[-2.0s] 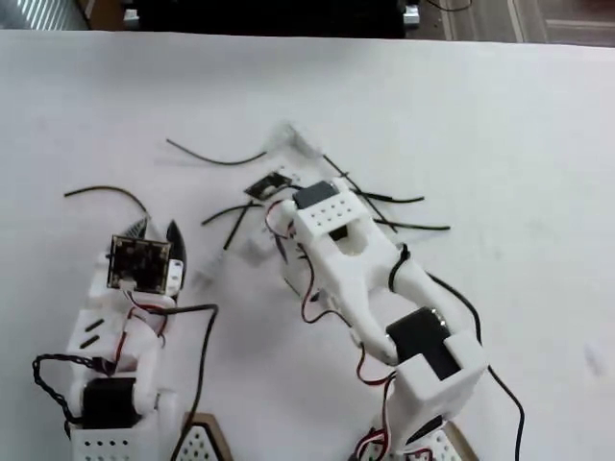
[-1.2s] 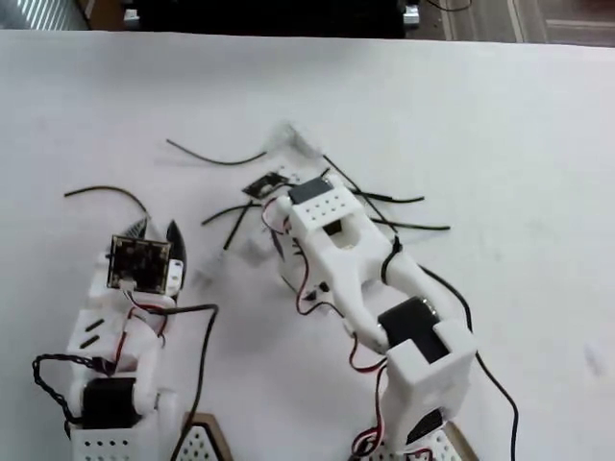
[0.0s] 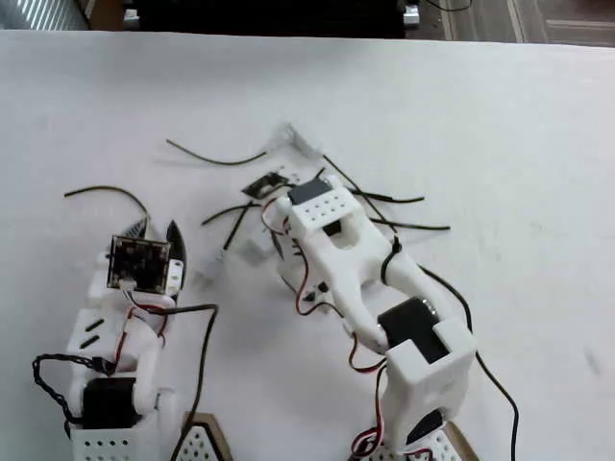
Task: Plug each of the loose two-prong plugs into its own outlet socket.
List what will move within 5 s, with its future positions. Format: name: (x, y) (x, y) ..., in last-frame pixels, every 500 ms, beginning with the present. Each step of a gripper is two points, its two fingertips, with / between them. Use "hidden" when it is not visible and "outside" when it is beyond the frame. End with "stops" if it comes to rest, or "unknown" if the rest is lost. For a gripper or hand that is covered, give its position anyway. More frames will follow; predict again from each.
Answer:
white two-prong plug with black cord: hidden hidden hidden hidden hidden hidden (288, 254) (346, 219) (403, 201) (435, 195) (435, 195)
white outlet socket with black cord: (261, 244) (261, 244) (262, 243) (264, 241) hidden hidden hidden (270, 233) (270, 233) (270, 233) hidden
left gripper: (148, 217)/(173, 219) (149, 218)/(174, 221) (150, 206)/(176, 208) (151, 186)/(178, 185) (172, 191)/(200, 194) (197, 203)/(226, 210) (216, 213)/(245, 224) (215, 216)/(244, 228) (240, 213)/(269, 230) (275, 202)/(299, 223) (289, 196)/(308, 217)
right gripper: (290, 276)/(304, 266) (290, 274)/(304, 265) (275, 259)/(289, 249) (250, 235)/(264, 225) (248, 243)/(263, 232) (252, 258)/(268, 247) (267, 260)/(285, 250) (331, 219)/(349, 216) (392, 194)/(410, 201) (424, 185)/(442, 197) (425, 185)/(443, 197)

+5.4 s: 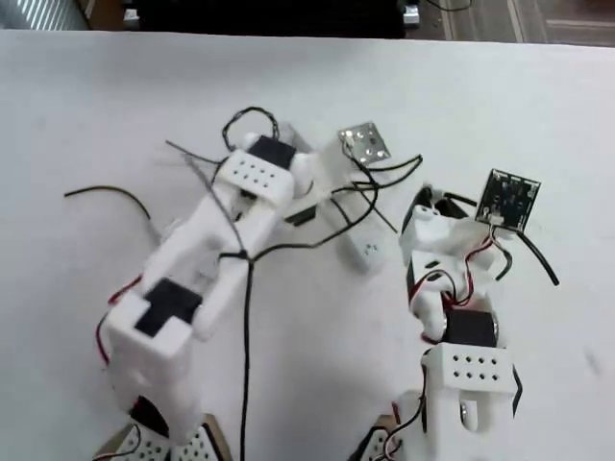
white two-prong plug with black cord: (435, 195) (435, 196) (435, 197) (434, 198) (434, 198) (352, 231) (272, 279) hidden hidden hidden (275, 285)
white outlet socket with black cord: hidden hidden hidden (266, 277) (281, 292) (276, 298) (276, 298) (272, 300) (274, 300) stops
left gripper: (300, 192)/(315, 211) (281, 212)/(298, 230) (263, 232)/(281, 249) (244, 252)/(263, 268) (251, 269)/(277, 294) (165, 246)/(201, 259) (146, 262)/(185, 264) stops
right gripper: (426, 185)/(443, 197) (426, 186)/(443, 198) (426, 187)/(442, 199) (426, 188)/(442, 201) (426, 188)/(442, 201) (337, 229)/(358, 229) (258, 294)/(275, 284) (261, 296)/(279, 286) stops

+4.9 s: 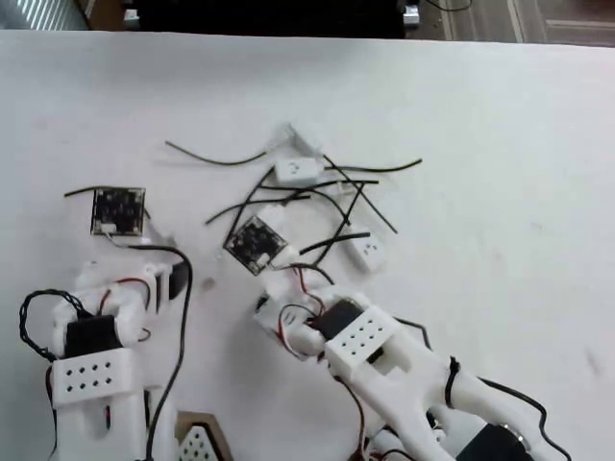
white two-prong plug with black cord: (275, 284) (271, 295) (277, 266) (344, 171) (356, 129) (335, 113) (329, 110) stops
white outlet socket with black cord: (277, 302) (278, 306) hidden hidden (361, 137) (352, 127) stops
white outlet socket with black cord: (364, 249) (364, 249) (364, 249) (364, 249) (364, 249) (364, 249) hidden hidden (364, 249) (364, 249) (343, 288)
white outlet socket with black cord: (263, 226) (263, 226) (263, 226) (263, 226) (263, 226) (263, 226) (263, 226) (263, 226) (263, 226) (263, 226) (252, 247)
right gripper: (262, 298)/(280, 288) (261, 305)/(279, 297) (259, 275)/(278, 267) (331, 171)/(349, 168) (346, 126)/(364, 126) (340, 128)/(370, 125) (315, 172)/(346, 162) (296, 200)/(325, 186) (296, 201)/(324, 190) (302, 204)/(322, 195) (300, 248)/(316, 238)

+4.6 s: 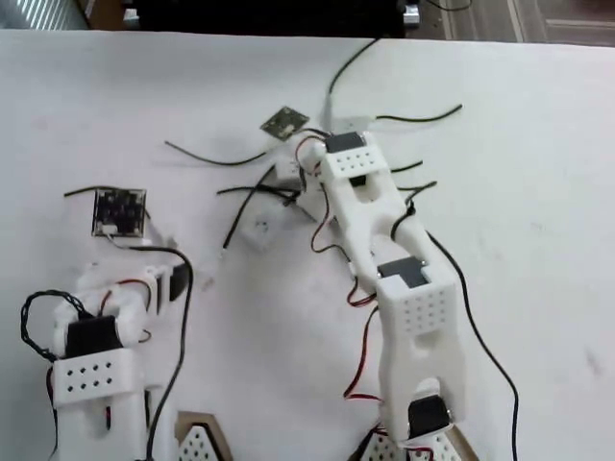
white outlet socket with black cord: (364, 249) (338, 298) (323, 320) (320, 326) (320, 327) (320, 327) (320, 327) (320, 327) (322, 325) (318, 329) (309, 333)
white outlet socket with black cord: (263, 226) (249, 253) (244, 257) (243, 256) (243, 256) (243, 256) (243, 256) (243, 256) (245, 256) (243, 260) (229, 262)
right gripper: (304, 205)/(321, 196) (299, 259)/(315, 249) (300, 276)/(320, 265) (315, 283)/(337, 270) (317, 286)/(340, 272) (321, 288)/(339, 274) (320, 287)/(335, 275) (319, 285)/(333, 273) (328, 281)/(342, 269) (344, 261)/(359, 249) (352, 240)/(369, 231)

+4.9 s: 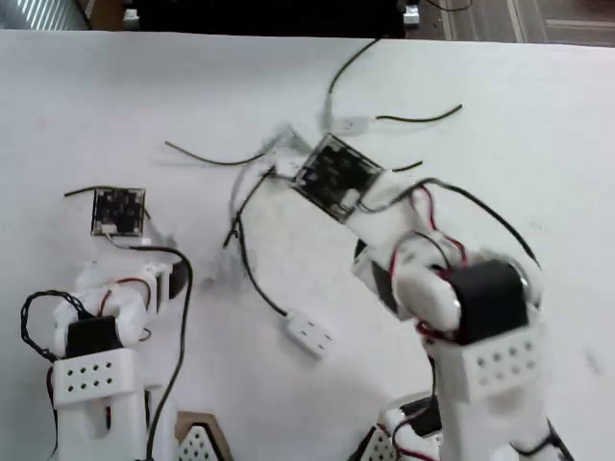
white two-prong plug with black cord: hidden hidden (292, 246) (280, 258) (290, 263) (288, 267) (285, 269) (322, 246) (387, 215) (444, 195) (474, 193)
white outlet socket with black cord: (229, 264) (230, 255) (231, 250) (231, 250) (231, 250) (231, 250) (231, 250) (231, 250) (231, 250) (231, 250) hidden
left gripper: (146, 262)/(185, 264) (178, 232)/(230, 242) (211, 205)/(270, 224) (220, 199)/(273, 216) (236, 207)/(284, 234) (233, 212)/(277, 239) (234, 217)/(275, 252) (209, 218)/(259, 239) (228, 249)/(270, 274) (251, 280)/(273, 317) (278, 304)/(278, 354)
right gripper: (359, 240)/(376, 231) (321, 237)/(340, 227) (282, 251)/(302, 240) (271, 266)/(290, 255) (275, 269)/(297, 259) (271, 271)/(293, 261) (269, 275)/(291, 264) (305, 244)/(326, 239) (374, 206)/(392, 209) (435, 182)/(450, 189) (465, 179)/(480, 187)

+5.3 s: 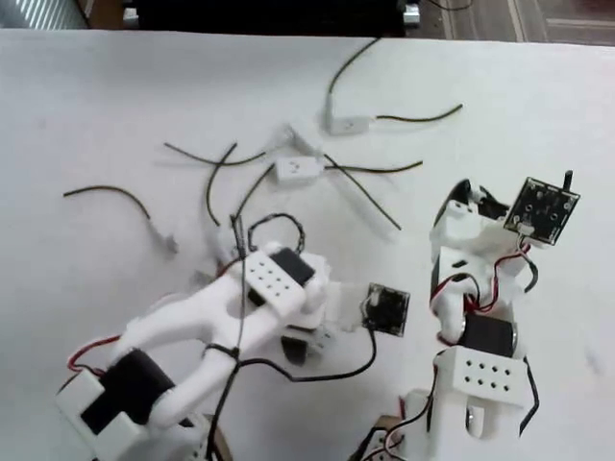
white two-prong plug with black cord: (477, 195) (476, 195) (474, 195) (413, 213) hidden hidden hidden hidden hidden hidden hidden
white outlet socket with black cord: (309, 333) hidden (289, 277) (292, 272) (293, 269) (293, 268) (295, 267) (296, 267) (296, 268) (312, 247) (384, 155)
white outlet socket with black cord: (231, 250) (233, 250) hidden hidden (234, 250) (234, 250) (234, 250) (234, 250) (234, 250) (235, 248) (241, 241)
left gripper: (295, 311)/(293, 359) (292, 298)/(300, 330) (281, 268)/(300, 295) (265, 244)/(288, 268) (210, 242)/(234, 252) (185, 254)/(209, 261) (183, 256)/(206, 264) stops
right gripper: (468, 180)/(482, 187) (467, 180)/(482, 187) (465, 180)/(480, 187) (401, 203)/(420, 206) (337, 231)/(356, 227) (299, 257)/(316, 250) (295, 264)/(312, 256) (297, 267)/(314, 259) (298, 268)/(316, 260) (316, 244)/(334, 237) (393, 140)/(413, 137)

